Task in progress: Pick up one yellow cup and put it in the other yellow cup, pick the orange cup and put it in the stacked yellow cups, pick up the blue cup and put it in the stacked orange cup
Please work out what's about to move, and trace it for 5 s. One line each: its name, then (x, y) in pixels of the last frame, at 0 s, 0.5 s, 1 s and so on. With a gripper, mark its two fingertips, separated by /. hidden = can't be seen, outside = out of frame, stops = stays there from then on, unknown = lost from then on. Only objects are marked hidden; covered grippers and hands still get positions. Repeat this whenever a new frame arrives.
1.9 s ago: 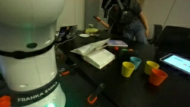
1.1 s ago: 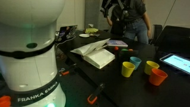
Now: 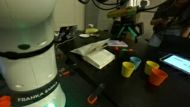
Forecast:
yellow cup: (151, 68) (151, 68) (151, 68) (151, 68) (151, 68) (151, 67) (151, 66) (152, 59) (151, 49) (145, 45) (137, 46)
gripper: (136, 43)/(121, 41) (143, 55)/(129, 52) (149, 60)/(137, 56) (153, 59)/(142, 55) (154, 65)/(142, 60) (148, 65)/(142, 62) (145, 63)/(144, 63) (146, 57)/(146, 57) (150, 42)/(149, 42) (144, 38)/(144, 38) (132, 41)/(132, 40)

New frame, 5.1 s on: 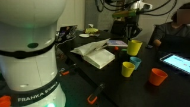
yellow cup: (134, 48) (134, 56) (136, 59) (133, 60) (130, 61) (129, 64) (129, 66) stops
gripper: (130, 43)/(129, 43) (129, 52)/(129, 51) (130, 55)/(130, 55) (128, 56)/(128, 56) (127, 56)/(125, 55) (133, 54)/(124, 53) (150, 60)/(135, 58) (153, 69)/(139, 65) (156, 71)/(142, 67) (153, 71)/(146, 69) (152, 70)/(151, 70)

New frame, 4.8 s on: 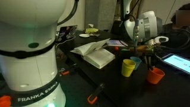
orange cup: (155, 75) (157, 73) (151, 59) (140, 51) (133, 53) (130, 55) (130, 58) (129, 62) stops
gripper: (152, 70)/(149, 69) (152, 69)/(151, 68) (146, 54)/(145, 54) (136, 46)/(136, 46) (128, 47)/(127, 47) (127, 50)/(126, 50) (128, 51)/(125, 51) (131, 50)/(122, 48) (128, 53)/(117, 49) (132, 55)/(121, 51) (134, 60)/(123, 56)

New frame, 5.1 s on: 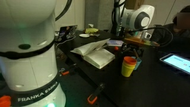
blue cup: (135, 63) (134, 63) (134, 63) (140, 59) (146, 54) (147, 46) (141, 44) (136, 50) (133, 53) (132, 55) (131, 60)
gripper: (134, 60)/(123, 57) (134, 61)/(123, 58) (130, 61)/(126, 60) (133, 59)/(132, 59) (141, 51)/(140, 51) (142, 42)/(141, 42) (136, 41)/(135, 41) (132, 46)/(131, 46) (129, 49)/(128, 49) (128, 50)/(127, 50) (129, 50)/(125, 50)

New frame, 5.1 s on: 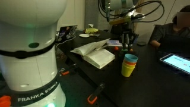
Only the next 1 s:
gripper: (129, 50)/(125, 50) (132, 48)/(121, 47) (131, 45)/(120, 44)

